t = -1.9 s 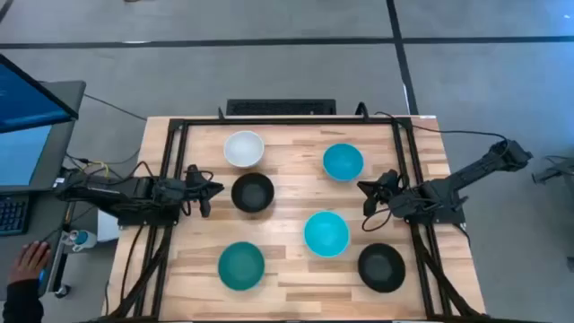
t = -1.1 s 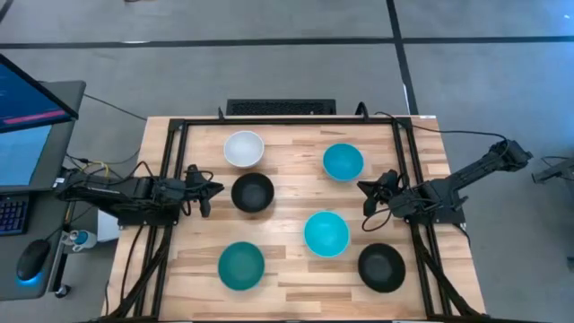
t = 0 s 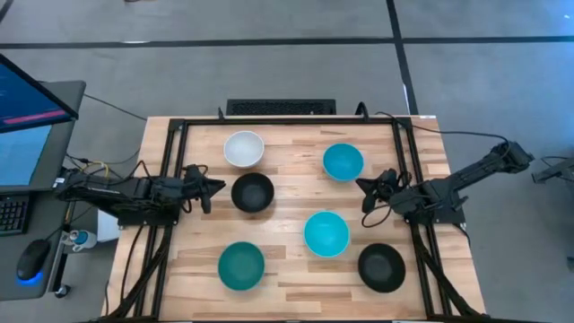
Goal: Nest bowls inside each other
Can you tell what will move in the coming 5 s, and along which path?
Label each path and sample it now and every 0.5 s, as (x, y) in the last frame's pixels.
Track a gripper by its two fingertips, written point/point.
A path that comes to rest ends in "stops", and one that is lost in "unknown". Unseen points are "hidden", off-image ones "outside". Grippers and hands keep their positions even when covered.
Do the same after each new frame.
robot's left gripper: (226, 182)/(227, 184) (228, 182)/(229, 184) (231, 169)/(231, 172) (239, 160)/(240, 163) (234, 152)/(234, 154) (238, 157)/(238, 159) (236, 160)/(235, 162) (239, 161)/(239, 163) (230, 145)/(230, 148) stops
robot's right gripper: (355, 180)/(357, 179) (344, 185)/(345, 184) (344, 169)/(345, 167) (327, 156)/(329, 154) (327, 157)/(328, 155) (327, 156)/(329, 154) (327, 152)/(328, 150) (314, 150)/(315, 147) (279, 140)/(280, 137) (265, 145)/(265, 142) (262, 148)/(261, 146)

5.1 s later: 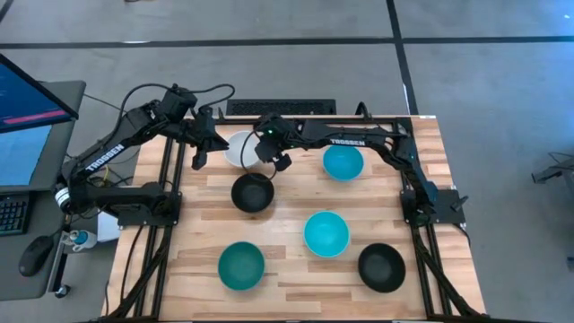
robot's right gripper: (260, 147)/(258, 145) (262, 155)/(260, 153) (259, 150)/(258, 148) (259, 163)/(258, 160) (278, 176)/(277, 173) (276, 177)/(275, 174) (272, 174)/(271, 172) (269, 179)/(269, 176) (273, 183)/(273, 179) (277, 191)/(275, 186) (274, 186)/(270, 182)

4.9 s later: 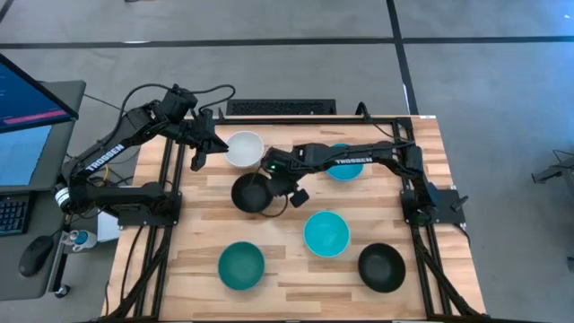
black bowl: (253, 193) (257, 193) (268, 188) (268, 188) (268, 188) (268, 188) (268, 188) (267, 188) (267, 189) (267, 189) (269, 181)
robot's right gripper: (277, 189)/(274, 184) (278, 193)/(273, 189) (270, 193)/(266, 188) (282, 197)/(278, 193) (284, 208)/(279, 204) (279, 206)/(274, 202) (276, 207)/(271, 202) (279, 212)/(274, 207) (274, 208)/(271, 204) (278, 210)/(276, 207) (278, 202)/(278, 202)

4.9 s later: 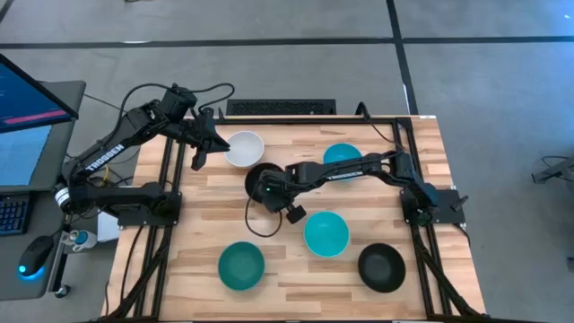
black bowl: (266, 183) (278, 173) (294, 170) (319, 184) (334, 207) (327, 226) (325, 232) (326, 233) (327, 230) stops
robot's left gripper: (230, 147)/(229, 150) (230, 148)/(230, 151) (230, 150)/(229, 153) (234, 143)/(234, 146) (248, 143)/(248, 145) stops
robot's right gripper: (276, 203)/(276, 202) (278, 190)/(278, 190) (292, 193)/(292, 193) (321, 202)/(321, 202) (344, 233)/(344, 233) (335, 249)/(335, 249) (333, 255)/(332, 254) (334, 256)/(333, 254) (333, 248)/(333, 248) (335, 248)/(333, 243) (332, 253)/(330, 245)

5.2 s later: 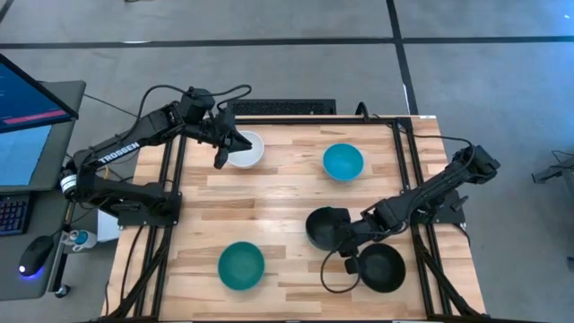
robot's left gripper: (252, 145)/(252, 148) (252, 145)/(252, 148) (252, 145)/(252, 148) (252, 145)/(252, 148) (252, 145)/(252, 148) (251, 146)/(251, 148) (245, 158)/(245, 160) (247, 164)/(247, 167) (252, 169)/(252, 171) (251, 163)/(251, 165) (248, 162)/(249, 164)
robot's right gripper: (332, 252)/(330, 245) (330, 245)/(329, 244) (330, 241)/(330, 241) (330, 248)/(330, 248) (331, 253)/(329, 246) (326, 251)/(325, 243) (319, 199)/(321, 191) (314, 168)/(316, 161) (289, 161)/(291, 154) (284, 155)/(287, 149) (284, 162)/(287, 156)

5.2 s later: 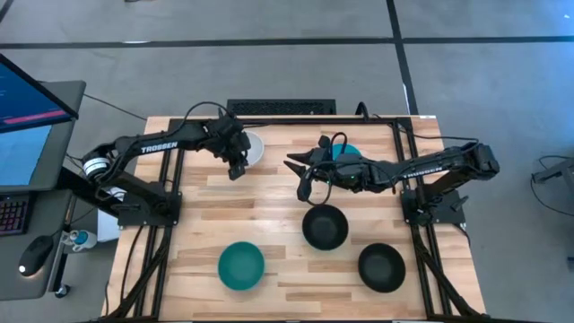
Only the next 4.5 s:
white bowl: (244, 149) (245, 149) (243, 144) (243, 143) (244, 142) (244, 143) (246, 143) (256, 148) (277, 161) (297, 170)
robot's left gripper: (247, 163)/(248, 165) (249, 165)/(249, 167) (249, 160)/(250, 162) (251, 162)/(251, 162) (248, 155)/(248, 156) (245, 154)/(247, 159) (251, 159)/(251, 163) (260, 165)/(260, 165) (274, 180)/(274, 181) (295, 194)/(295, 194)
robot's right gripper: (284, 162)/(287, 155) (284, 162)/(287, 155) (284, 162)/(287, 155) (284, 162)/(287, 156) (284, 163)/(288, 156) (284, 163)/(287, 156) (285, 164)/(288, 158) (286, 165)/(288, 159) (316, 186)/(317, 179) (349, 197)/(349, 192)

